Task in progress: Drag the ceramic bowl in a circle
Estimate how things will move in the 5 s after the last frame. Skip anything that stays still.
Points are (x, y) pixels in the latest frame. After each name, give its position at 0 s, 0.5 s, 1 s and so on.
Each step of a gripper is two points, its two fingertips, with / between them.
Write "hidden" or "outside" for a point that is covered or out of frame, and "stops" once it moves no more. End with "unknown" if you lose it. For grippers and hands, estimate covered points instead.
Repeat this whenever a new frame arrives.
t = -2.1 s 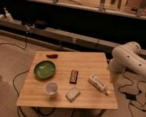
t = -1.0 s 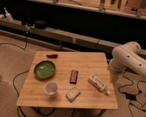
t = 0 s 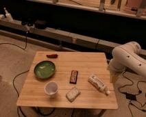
robot's right gripper: (112, 83)/(109, 70) (112, 83)/(109, 70) (103, 69)/(98, 56) (91, 65)/(83, 55) (89, 65)/(81, 55) (88, 64)/(80, 54) (76, 62)/(65, 56) (69, 65)/(57, 62) (68, 65)/(57, 62) (64, 66)/(53, 65) (60, 68)/(49, 69)

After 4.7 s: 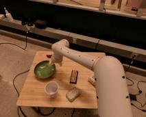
green ceramic bowl: (45, 70) (45, 70) (49, 69) (54, 68) (63, 69) (57, 76) (52, 71) (60, 69) (67, 69) (58, 77) (52, 72)
clear plastic cup: (52, 89) (52, 89) (52, 89) (52, 89) (52, 89) (52, 89) (52, 89) (52, 89) (52, 89) (51, 91) (49, 92)
brown chocolate bar: (74, 77) (74, 77) (74, 77) (74, 77) (74, 77) (74, 77) (74, 77) (74, 78) (75, 79) (76, 84) (76, 84)
robot's right gripper: (61, 67)/(50, 67) (60, 69)/(50, 70) (59, 70)/(56, 70) (64, 69)/(63, 69) (74, 71)/(73, 71) (68, 77)/(67, 77) (63, 70)/(62, 70) (70, 66)/(69, 66) (79, 74)/(78, 74) (69, 80)/(68, 80) (62, 71)/(61, 71)

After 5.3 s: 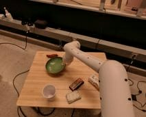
green ceramic bowl: (56, 65) (68, 63) (67, 71) (58, 75) (54, 74) (59, 74) (63, 75) (59, 77) (56, 73) (56, 65) (54, 70)
robot's right gripper: (67, 66)/(66, 66) (78, 67)/(77, 66) (79, 75)/(78, 75) (68, 77)/(68, 77) (64, 69)/(64, 69) (74, 65)/(73, 65) (82, 73)/(81, 72) (70, 79)/(69, 79) (60, 73)/(59, 73) (68, 66)/(67, 65) (79, 69)/(78, 68)

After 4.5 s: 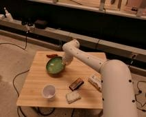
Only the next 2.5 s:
green ceramic bowl: (56, 65) (54, 70) (53, 74) (51, 78) (57, 73) (63, 69)
robot's right gripper: (68, 66)/(67, 65) (79, 69)/(78, 68) (76, 78)/(75, 78) (63, 78)/(62, 78) (66, 67)/(65, 67) (74, 67)/(74, 67)

